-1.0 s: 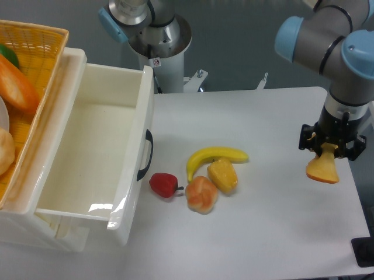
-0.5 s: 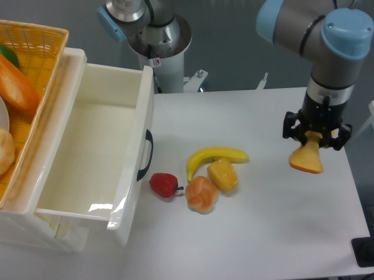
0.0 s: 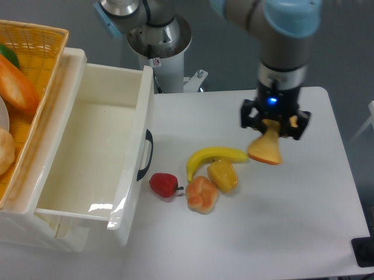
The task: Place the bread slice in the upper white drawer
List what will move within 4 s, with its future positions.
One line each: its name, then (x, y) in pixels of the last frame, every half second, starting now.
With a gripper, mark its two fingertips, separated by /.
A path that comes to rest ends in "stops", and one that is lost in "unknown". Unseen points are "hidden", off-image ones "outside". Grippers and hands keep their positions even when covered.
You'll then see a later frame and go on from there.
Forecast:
bread slice: (269, 141) (205, 128) (160, 131) (115, 134) (99, 143) (104, 159) (106, 162) stops
gripper: (272, 139)/(272, 139) (209, 129)/(209, 128) (140, 134)/(139, 134) (106, 134)/(95, 129) (107, 136)/(88, 126) (113, 135)/(81, 119) (120, 133)/(84, 119) (192, 138)/(157, 123) (269, 157)/(235, 142)

